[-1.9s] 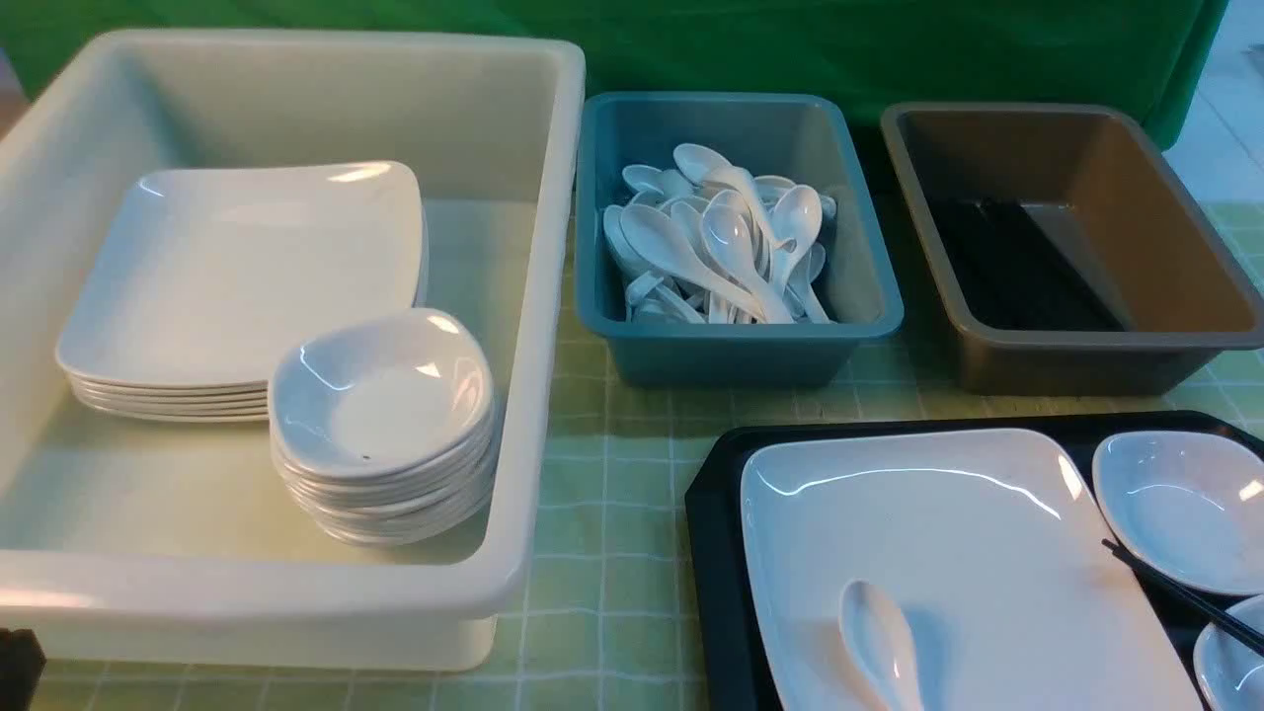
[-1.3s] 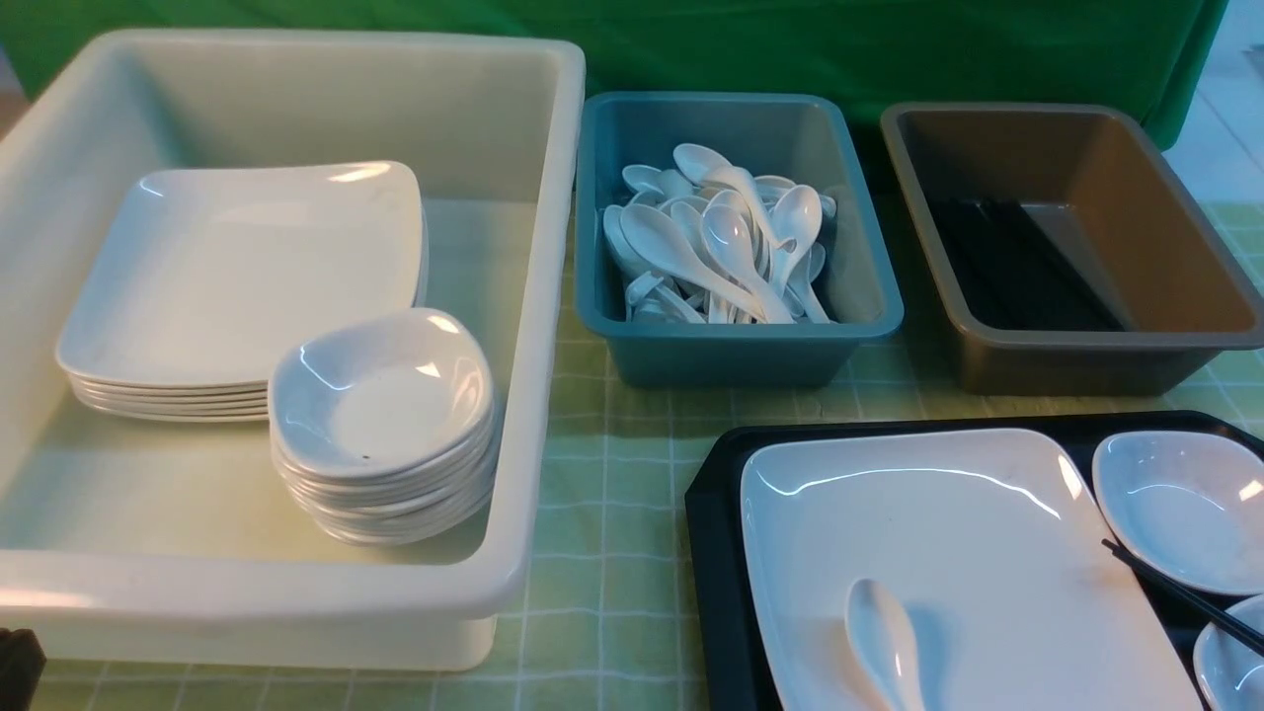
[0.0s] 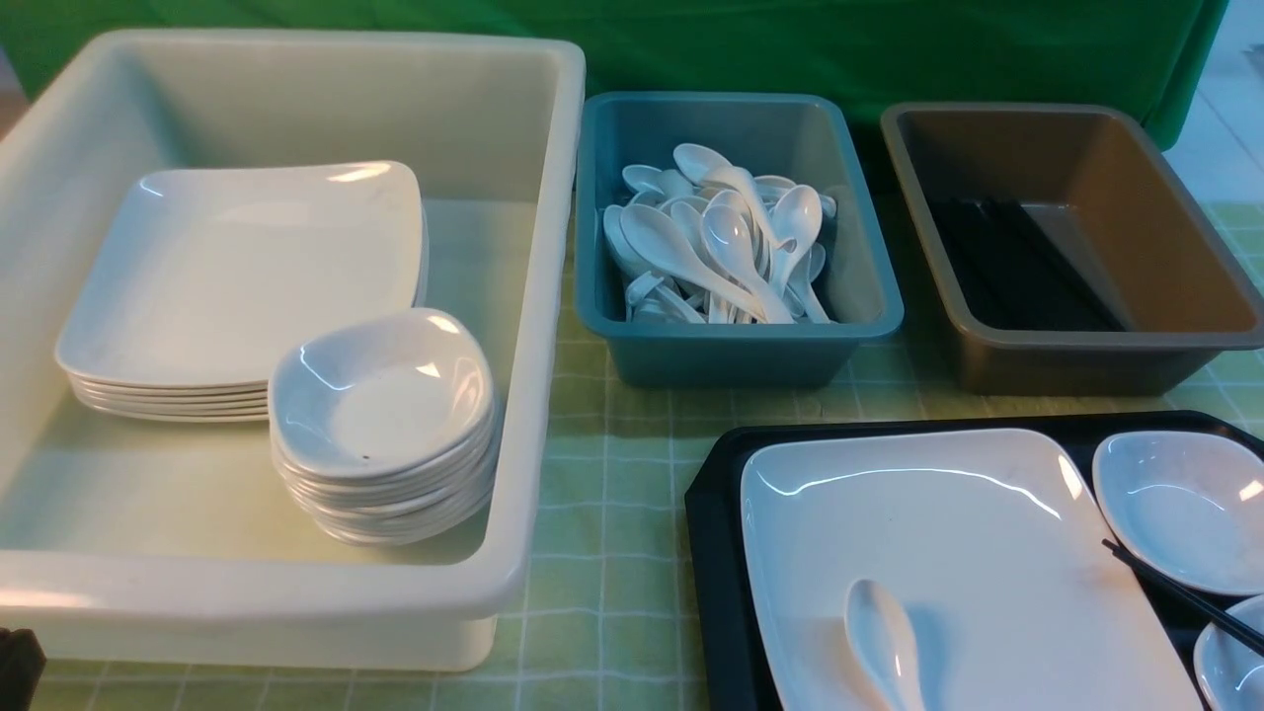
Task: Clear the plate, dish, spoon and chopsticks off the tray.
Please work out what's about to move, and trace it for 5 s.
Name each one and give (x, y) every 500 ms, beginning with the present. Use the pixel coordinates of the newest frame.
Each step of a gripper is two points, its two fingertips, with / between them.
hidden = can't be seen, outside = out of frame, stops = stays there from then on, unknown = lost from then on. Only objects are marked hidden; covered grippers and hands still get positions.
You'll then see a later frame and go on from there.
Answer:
black chopsticks: (1197, 600) (1197, 600) (1197, 600) (1197, 600) (1197, 600) (1225, 573) (1244, 154) (1090, 165) (1048, 258) stops
small white dish: (1187, 510) (1187, 510) (1187, 510) (1187, 510) (1187, 510) (1193, 484) (1189, 482) stops
right gripper: outside outside outside outside outside outside (1207, 217)/(1223, 245) (1039, 137)/(1077, 169) (1013, 196)/(1049, 239) outside outside

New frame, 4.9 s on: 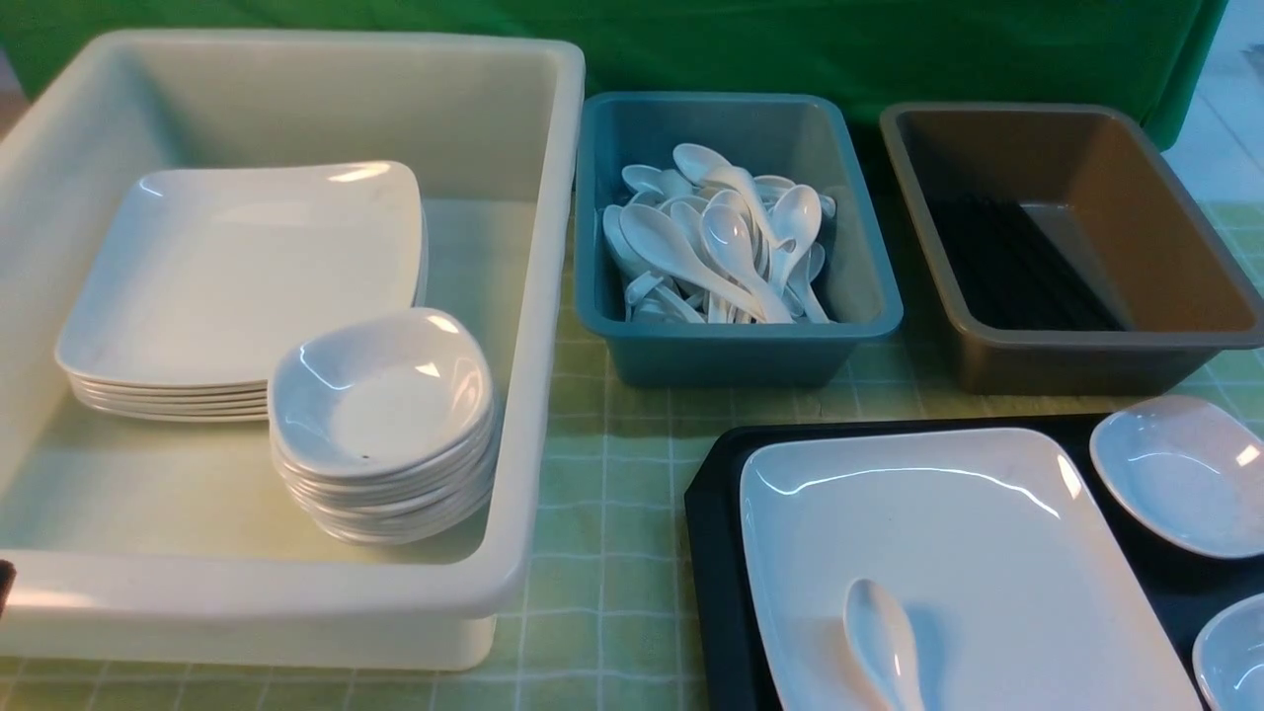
left gripper: outside outside outside outside (826, 706)/(926, 704) (813, 697)/(902, 692) (868, 692)/(959, 690) (906, 702)/(1017, 702) (908, 678)/(1017, 693) (913, 627)/(1001, 667) (982, 663)/(1053, 700)

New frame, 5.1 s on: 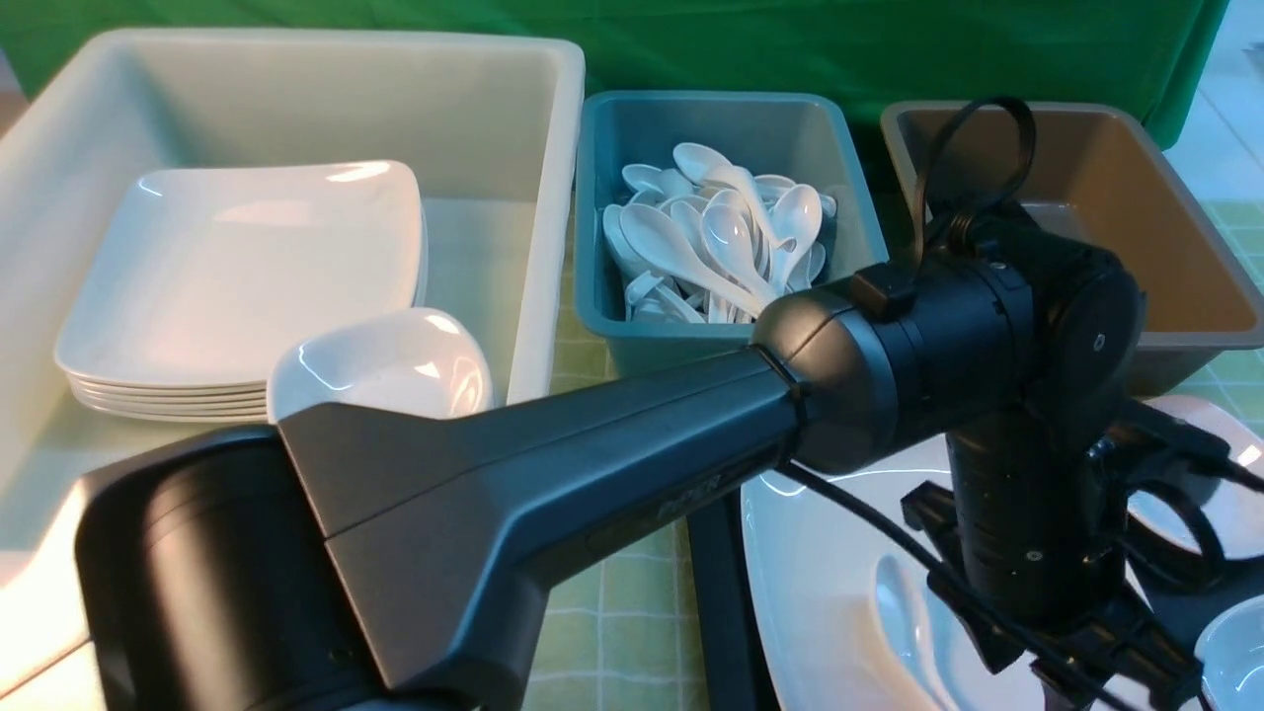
white soup spoon: (914, 636) (903, 636) (894, 636) (885, 640) (875, 651) (865, 662) (823, 511) (780, 360) (749, 238) stops
white square plate: (960, 587) (960, 587) (960, 587) (959, 585) (955, 581) (952, 577) (946, 567) (941, 557) stops
left gripper: (993, 670)/(1057, 709) (968, 687)/(1011, 709) (931, 690)/(959, 709) (906, 693)/(924, 709) (899, 696)/(914, 709) (893, 699)/(905, 709) (853, 486)/(871, 488) (812, 273)/(838, 267) (779, 88)/(812, 66) (686, 109)/(710, 77) (505, 272)/(524, 250)

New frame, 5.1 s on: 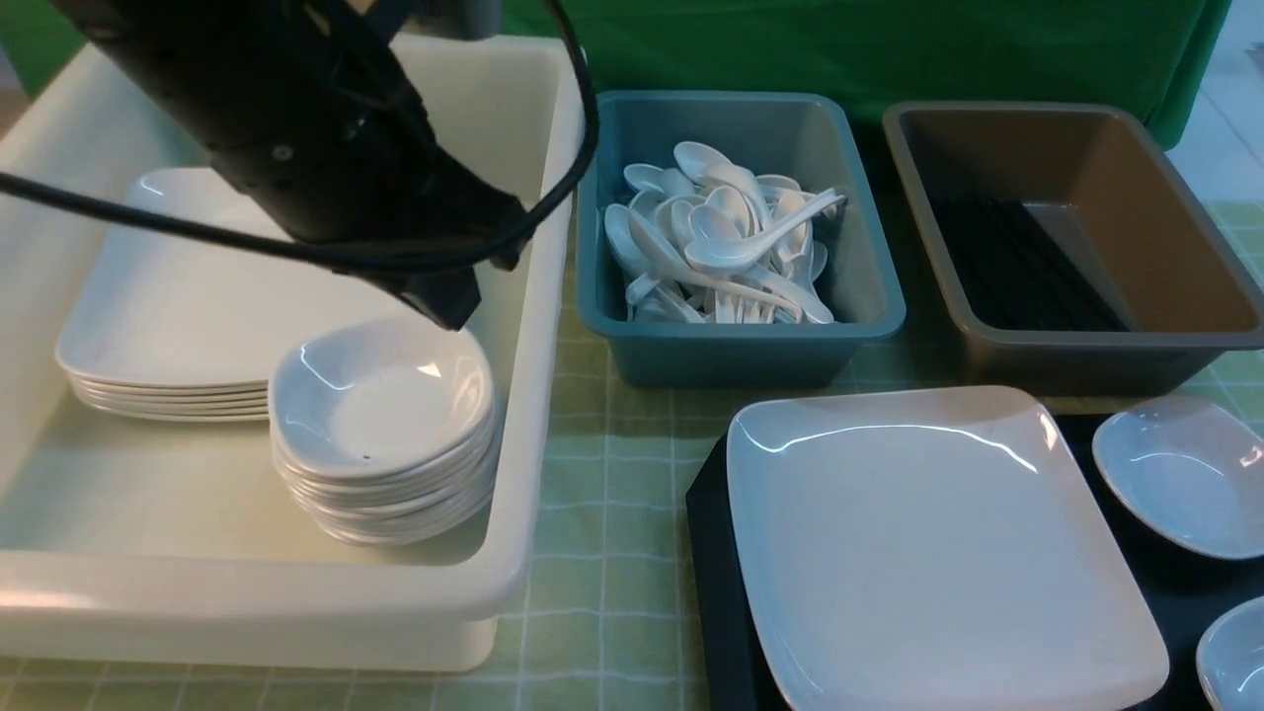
small white dish: (1185, 476) (1185, 476) (1175, 474) (1167, 479) (1176, 493) (1176, 507) (1180, 532) (1189, 447) (898, 242) (354, 312) (347, 352)
white square plate: (936, 549) (936, 549) (936, 549) (936, 550) (936, 551) (932, 554) (917, 559) (933, 569) (952, 575) stops
left gripper: (452, 330)/(472, 308) (426, 361)/(445, 340) (433, 352)/(453, 331) (440, 341)/(460, 319) (440, 340)/(460, 318) (444, 339)/(463, 317) (449, 335)/(468, 313) (422, 313)/(442, 289) (264, 254)/(282, 224) (74, 187)/(81, 151) (69, 190)/(77, 154)
right gripper: outside outside outside (1196, 454)/(1222, 510) (1194, 459)/(1216, 510) (1194, 470)/(1215, 518) (1226, 463)/(1247, 506) outside (1005, 204)/(1010, 238) (435, 252)/(444, 300) (375, 294)/(383, 326)

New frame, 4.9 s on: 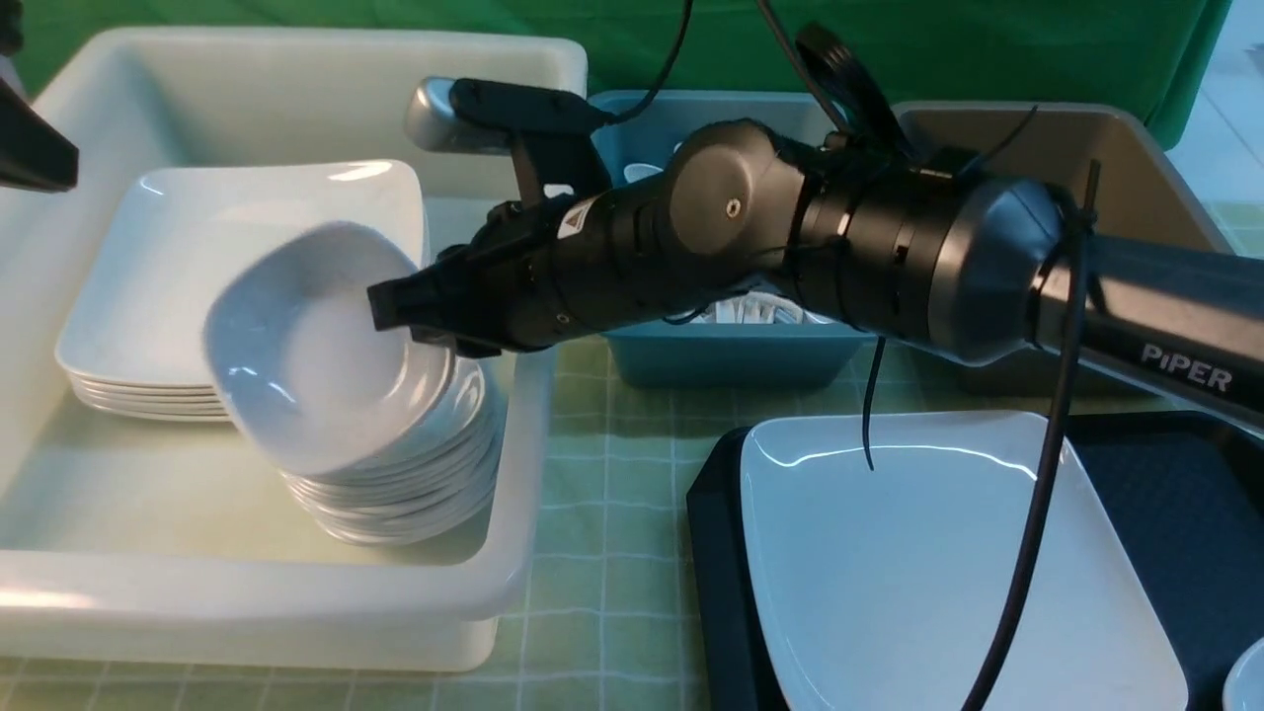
small white dish: (332, 350) (389, 359) (379, 376) (373, 385) stops
small white dish: (1250, 681) (1250, 681) (1250, 681) (1250, 681) (1248, 680) (1247, 680) (1232, 595) (1196, 384) (782, 140) (508, 263) (393, 322)
left gripper: (69, 190)/(77, 154) (69, 190)/(77, 154) (69, 190)/(77, 154) (70, 189)/(78, 154) (73, 188)/(81, 152) (75, 186)/(83, 151) (77, 186)/(85, 150) (79, 186)/(87, 150) (103, 160)/(111, 122) stops
right gripper: (369, 294)/(377, 326) (391, 292)/(399, 326) (655, 207)/(673, 238) (814, 156)/(837, 186) outside outside outside outside (909, 97)/(916, 136) (583, 181)/(605, 234) (450, 238)/(475, 292)

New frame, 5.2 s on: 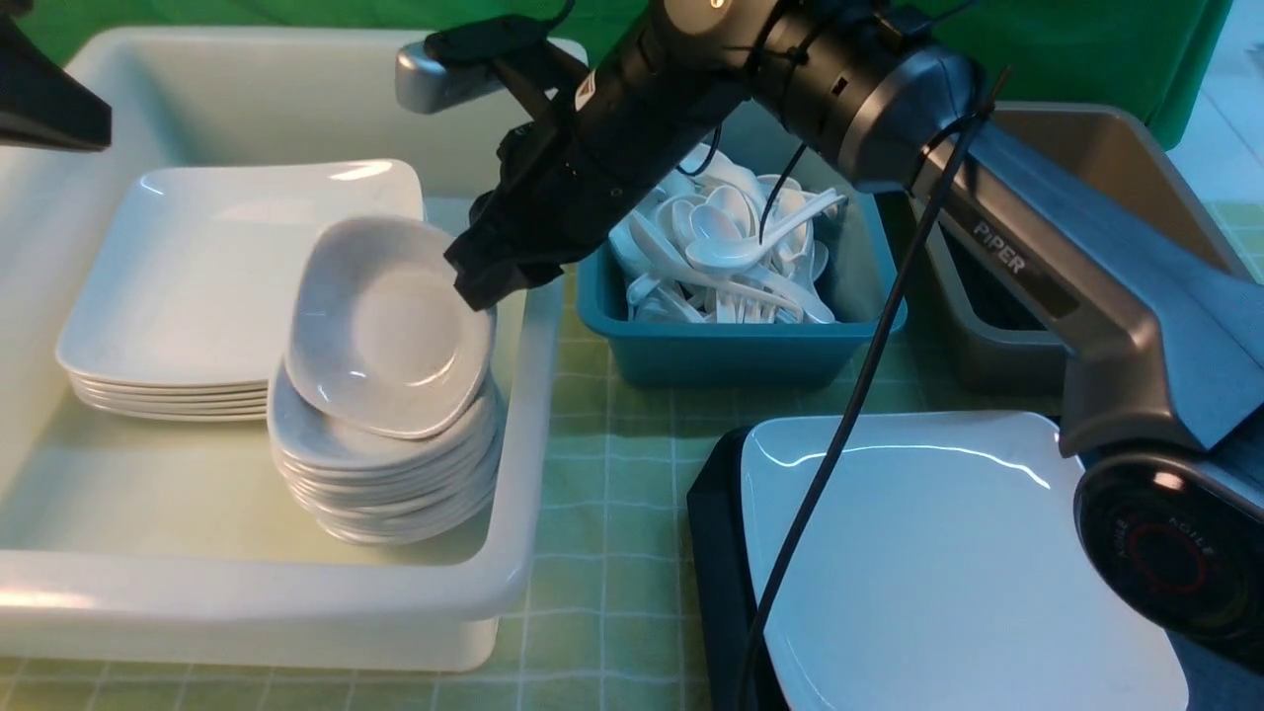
small white dish: (389, 328) (371, 379) stops
white square plate: (952, 575) (952, 575) (952, 575) (952, 575) (952, 575) (955, 571) (985, 573) (1004, 577) (1047, 572) (1103, 519) (1105, 292)
left gripper: (103, 150)/(111, 113) (103, 146)/(111, 111) (109, 156)/(117, 119) (349, 253)/(371, 235) (620, 499)/(701, 530) (711, 648)/(843, 691) (738, 652)/(867, 683) (762, 636)/(880, 657) (828, 622)/(902, 634) (897, 550)/(922, 553) (890, 276)/(919, 265)
right gripper: (448, 253)/(472, 304) (442, 278)/(517, 271) outside outside outside outside outside outside outside outside outside

